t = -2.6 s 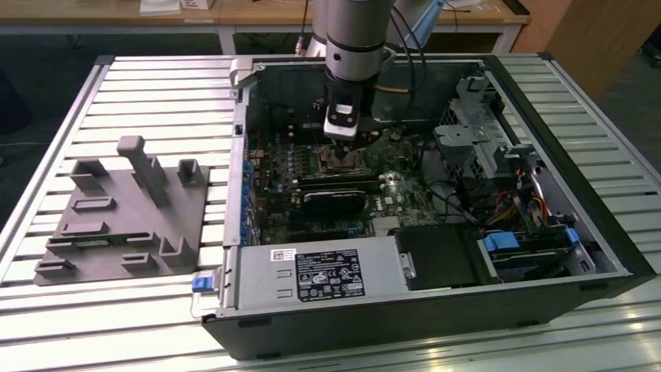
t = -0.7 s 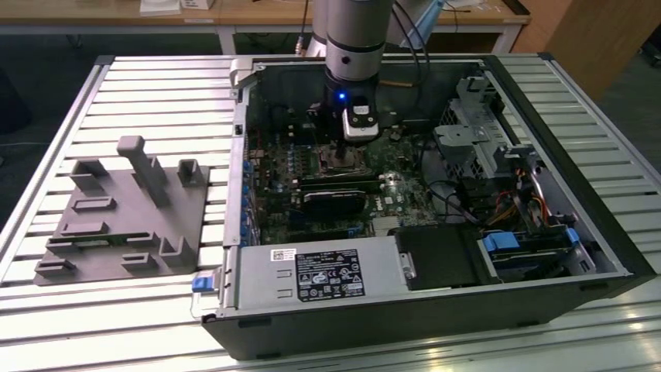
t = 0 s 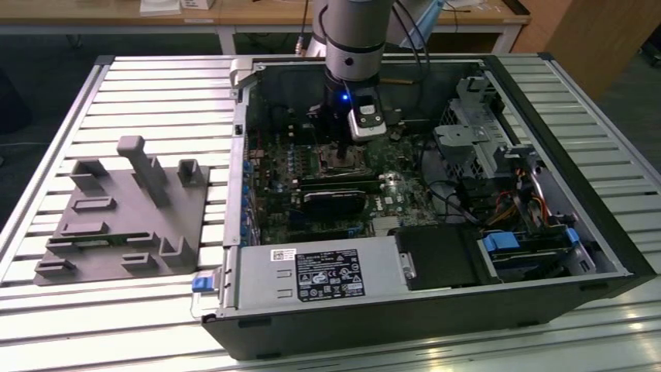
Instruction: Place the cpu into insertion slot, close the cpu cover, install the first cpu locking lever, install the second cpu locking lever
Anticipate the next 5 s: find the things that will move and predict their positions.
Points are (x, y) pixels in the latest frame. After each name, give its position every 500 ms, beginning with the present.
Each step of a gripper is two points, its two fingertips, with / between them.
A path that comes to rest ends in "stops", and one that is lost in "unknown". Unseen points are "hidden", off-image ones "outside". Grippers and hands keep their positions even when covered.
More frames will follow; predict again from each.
gripper: (343, 162)/(343, 161) (345, 161)/(344, 161) (345, 161)/(345, 161) (345, 161)/(345, 161) (345, 161)/(344, 161) (343, 161)/(342, 161) (338, 162)/(337, 162) (330, 162)/(329, 162) stops

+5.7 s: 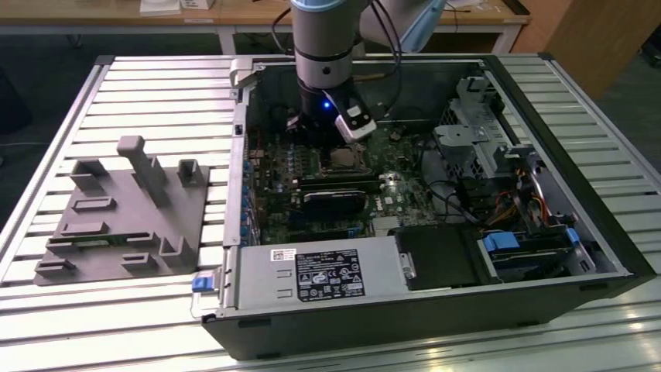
gripper: (327, 165)/(327, 165) (328, 165)/(327, 165) (328, 165)/(327, 165) (328, 163)/(328, 163) (329, 162)/(329, 162) (336, 162)/(335, 162) (342, 161)/(341, 161) (343, 161)/(342, 161) (343, 158)/(343, 158) stops

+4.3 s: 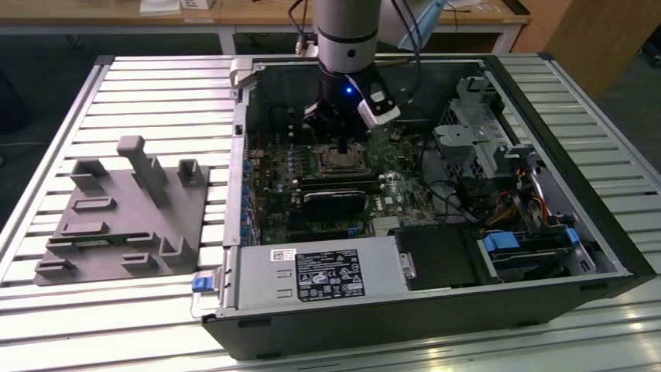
gripper: (343, 156)/(343, 156) (343, 154)/(343, 155) (343, 154)/(343, 154) (343, 154)/(343, 154) (341, 154)/(341, 154) (337, 154)/(337, 154) (330, 155)/(330, 155) (322, 155)/(322, 155) (314, 156)/(314, 156) (306, 156)/(306, 156) (304, 156)/(303, 156)

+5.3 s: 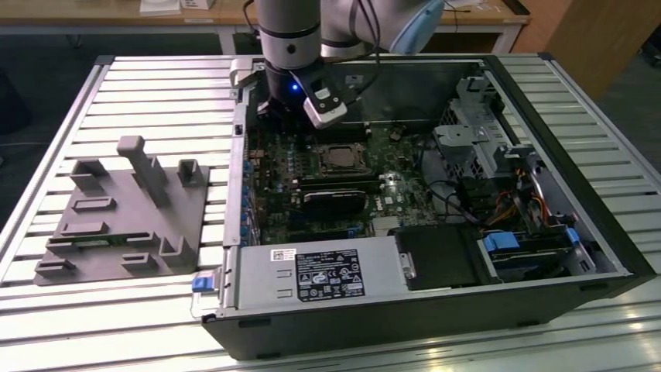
metal cpu locking lever: (312, 131) (312, 131) (312, 131) (312, 131) (312, 131) (312, 131) (313, 130) (313, 130) (320, 133) (327, 135) (335, 137)
gripper: (304, 155)/(303, 155) (304, 152)/(303, 152) (303, 146)/(303, 146) (302, 139)/(302, 139) (302, 135)/(302, 135) (302, 131)/(301, 131) (302, 130)/(301, 130) (304, 130)/(304, 130) (311, 130)/(311, 130) (320, 129)/(319, 129) (328, 129)/(328, 129)

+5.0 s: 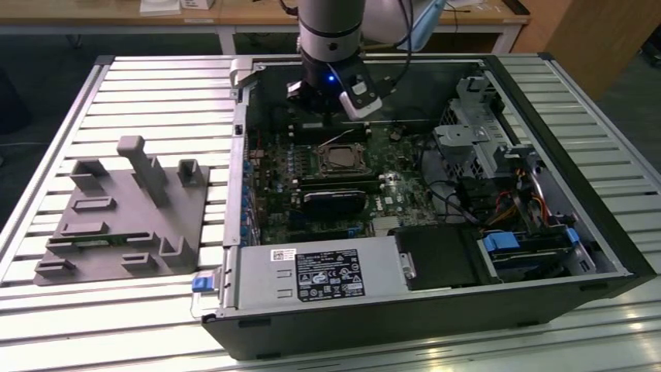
gripper: (328, 129)/(328, 129) (330, 129)/(330, 129) (332, 130)/(331, 130) (336, 132)/(336, 132) (341, 135)/(340, 135) (342, 137)/(342, 137) stops

